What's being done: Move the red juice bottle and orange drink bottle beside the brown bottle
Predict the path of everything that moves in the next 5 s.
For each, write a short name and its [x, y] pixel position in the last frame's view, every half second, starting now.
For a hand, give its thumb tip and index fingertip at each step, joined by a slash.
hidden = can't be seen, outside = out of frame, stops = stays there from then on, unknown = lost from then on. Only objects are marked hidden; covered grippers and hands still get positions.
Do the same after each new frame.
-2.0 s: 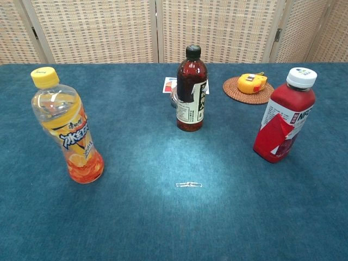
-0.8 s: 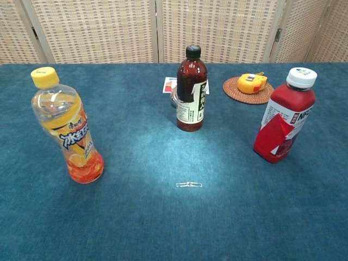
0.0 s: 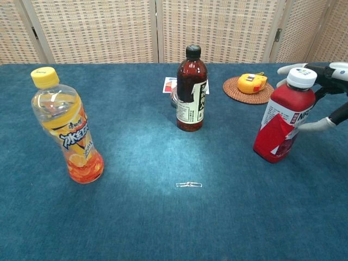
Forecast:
red juice bottle with white cap: [284, 116] [284, 116] [288, 107] [286, 89] [273, 87] [261, 95] [258, 96] stops
right robot hand: [299, 128]/[278, 72] [289, 138]/[265, 91] [286, 129]/[276, 88] [279, 109]/[274, 72] [267, 104]/[264, 72] [257, 111]/[255, 78] [260, 109]/[257, 58] [293, 106]/[275, 49] outside outside outside

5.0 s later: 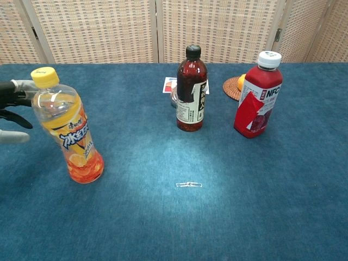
orange drink bottle with yellow cap: [67, 127] [67, 127] [68, 126] [68, 118] [75, 101] [94, 85] [107, 77] [111, 76] stops
left robot hand: [28, 138]/[46, 86] [57, 132]/[74, 86] [72, 128]/[88, 89] [78, 117]/[88, 90] [87, 99]/[92, 77] [106, 84]/[107, 64] [120, 75]/[117, 55] [125, 76]/[121, 47] [124, 78]/[120, 42] [109, 79]/[106, 41] [65, 92]/[69, 47]

